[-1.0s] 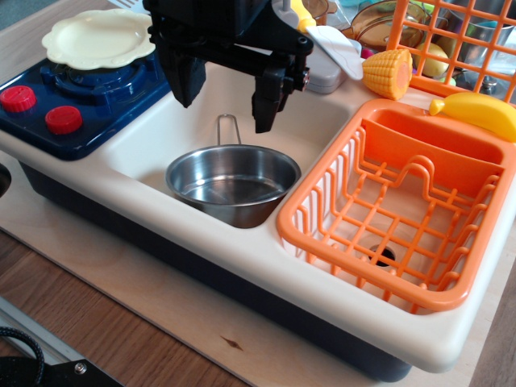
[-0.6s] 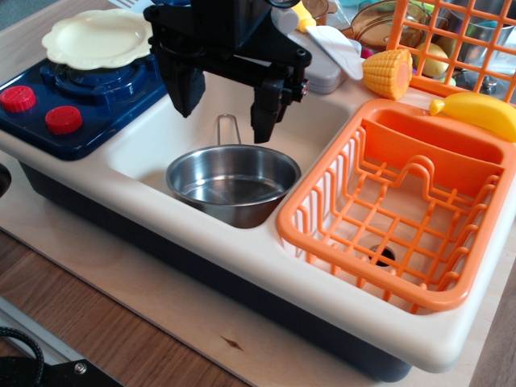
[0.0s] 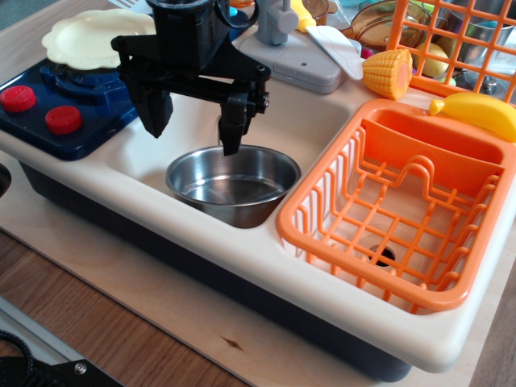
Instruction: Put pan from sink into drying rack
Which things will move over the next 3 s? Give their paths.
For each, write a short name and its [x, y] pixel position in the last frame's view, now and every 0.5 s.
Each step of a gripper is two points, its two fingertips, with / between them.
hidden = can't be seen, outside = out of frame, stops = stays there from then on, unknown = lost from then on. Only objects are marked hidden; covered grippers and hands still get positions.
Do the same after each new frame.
small stainless steel pan: [233, 184] [233, 184] [233, 184] [231, 174] [230, 164] [270, 142] [310, 120]
black robot gripper: [156, 137]/[231, 154] [150, 172]/[222, 186] [162, 190]/[207, 196] [166, 162]/[197, 166] [170, 135]/[187, 135] [201, 110]/[220, 110] [232, 86]/[253, 85]

